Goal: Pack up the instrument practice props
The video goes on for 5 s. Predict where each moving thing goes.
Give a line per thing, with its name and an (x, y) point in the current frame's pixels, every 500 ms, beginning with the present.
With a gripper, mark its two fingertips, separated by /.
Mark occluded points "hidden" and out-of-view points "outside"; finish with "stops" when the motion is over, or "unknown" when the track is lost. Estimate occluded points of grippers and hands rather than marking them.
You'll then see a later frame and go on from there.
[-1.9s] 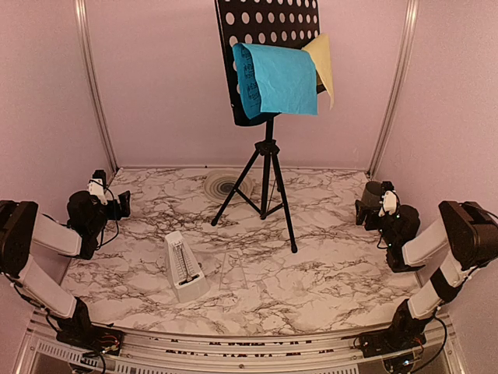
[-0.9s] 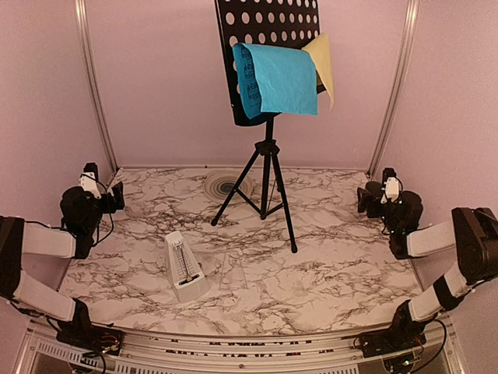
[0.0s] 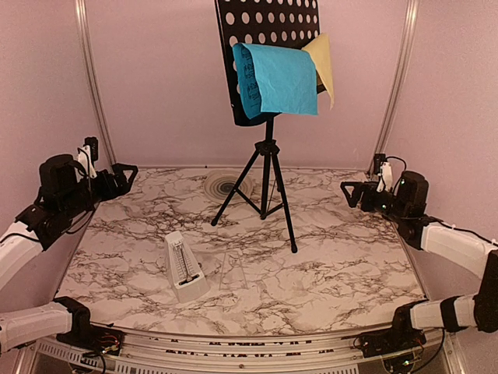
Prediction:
robot's left gripper: (114, 177)/(137, 169) (133, 191)/(149, 195) (164, 216)/(167, 247) (168, 222)/(162, 259) (177, 230)/(165, 265) (177, 232)/(166, 265) (175, 235)/(166, 263) (176, 237)/(165, 265) (181, 219)/(168, 250) (184, 226)/(169, 252) (184, 236)/(174, 253)
robot's right gripper: (341, 185)/(362, 185) (328, 197)/(346, 196) (318, 209)/(333, 206) (255, 267)/(272, 249) (196, 271)/(219, 248) (180, 257)/(208, 238) (208, 262)/(236, 244) (222, 271)/(249, 252) stops

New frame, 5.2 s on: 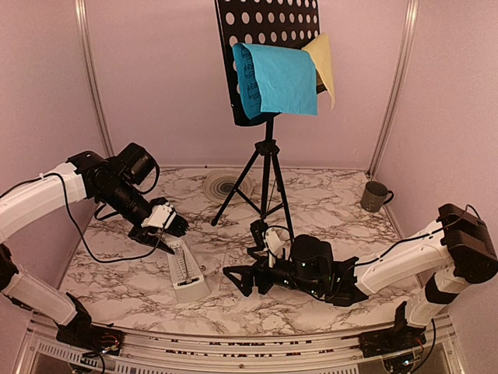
white metronome: (187, 270) (184, 270) (184, 271) (184, 271) (184, 271) (184, 271) (189, 269) (195, 266) (201, 264) (196, 262) (187, 261)
robot's left gripper: (183, 235)/(173, 253) (181, 233)/(166, 265) (172, 224)/(160, 263) (160, 215)/(168, 245) (160, 217)/(172, 236) (164, 239)/(176, 263) (168, 243)/(178, 260) (170, 244)/(178, 255) (180, 239)/(191, 247) (180, 231)/(194, 241) (172, 239)/(186, 248)
robot's right gripper: (225, 269)/(248, 251) (224, 271)/(246, 252) (223, 272)/(246, 253) (225, 268)/(247, 249) (225, 267)/(247, 249) (225, 266)/(247, 248) (225, 265)/(248, 248) (226, 264)/(249, 247) (210, 255)/(232, 238) (209, 256)/(225, 241) (199, 262)/(209, 251)

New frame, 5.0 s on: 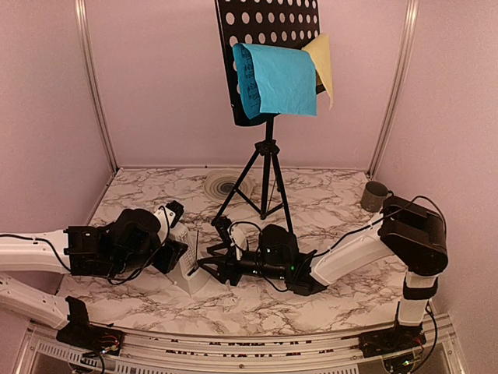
robot's left gripper: (172, 239)/(186, 248) (171, 241)/(184, 248) (170, 241)/(184, 249) (170, 242)/(184, 251) (170, 244)/(191, 257) (170, 242)/(195, 257) (172, 240)/(194, 253) (175, 242)/(191, 253) (177, 242)/(193, 254) (179, 242)/(195, 254) (182, 242)/(197, 253)
robot's right gripper: (199, 262)/(209, 251) (188, 253)/(194, 246) (190, 250)/(193, 247) (189, 254)/(196, 246) (198, 253)/(206, 241) (199, 252)/(207, 238) (201, 249)/(208, 236) (197, 247)/(203, 234) (190, 240)/(195, 228) (190, 244)/(193, 235) (197, 239)/(199, 232)

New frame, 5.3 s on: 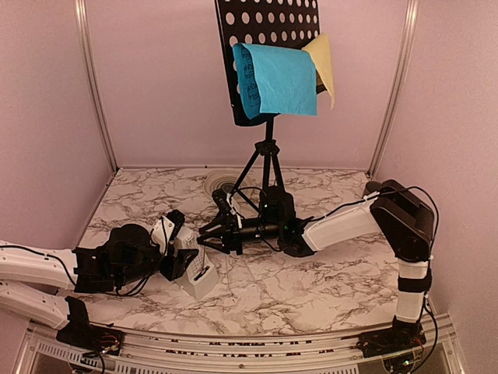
robot's left gripper: (183, 242)/(198, 253) (183, 243)/(201, 258) (185, 244)/(207, 261) (184, 242)/(206, 256) stops

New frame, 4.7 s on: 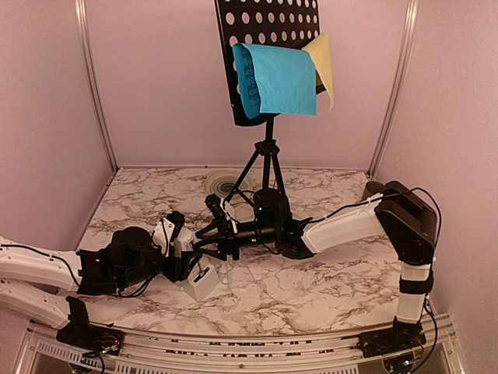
robot's left gripper: (184, 243)/(201, 255) (183, 242)/(203, 256) (174, 238)/(197, 255) (156, 222)/(178, 234) (169, 226)/(177, 228) (171, 229)/(179, 231) (176, 232)/(182, 234) (167, 226)/(175, 229) (144, 216)/(161, 218) (135, 223)/(161, 224) (143, 225)/(168, 228)
robot's right gripper: (195, 248)/(197, 237) (197, 247)/(200, 234) (199, 241)/(203, 232) (203, 244)/(203, 243) (202, 246)/(202, 246) (197, 249)/(197, 249) (196, 250)/(196, 249) (210, 244)/(218, 238) (209, 253)/(236, 244) (223, 264)/(250, 256) (223, 260)/(249, 254)

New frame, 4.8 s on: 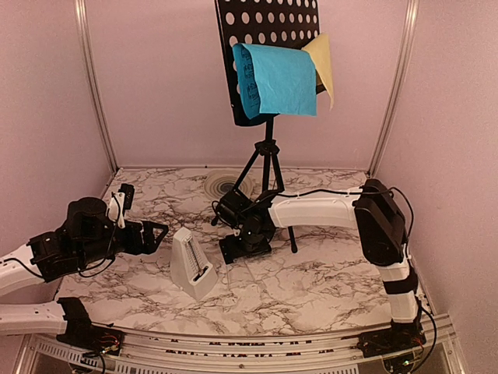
clear plastic metronome cover: (241, 271) (242, 271) (246, 275) (250, 278) (250, 278) (250, 279) (250, 279) (250, 280) (251, 267) (235, 246) (214, 243)
robot's right gripper: (227, 261)/(254, 254) (223, 260)/(247, 254) (229, 264)/(246, 260) (235, 254)/(251, 248) (228, 261)/(254, 251) (232, 280)/(261, 268) (237, 289)/(265, 277) (240, 290)/(262, 280) (242, 280)/(263, 270) (234, 254)/(253, 242) (190, 254)/(206, 233)

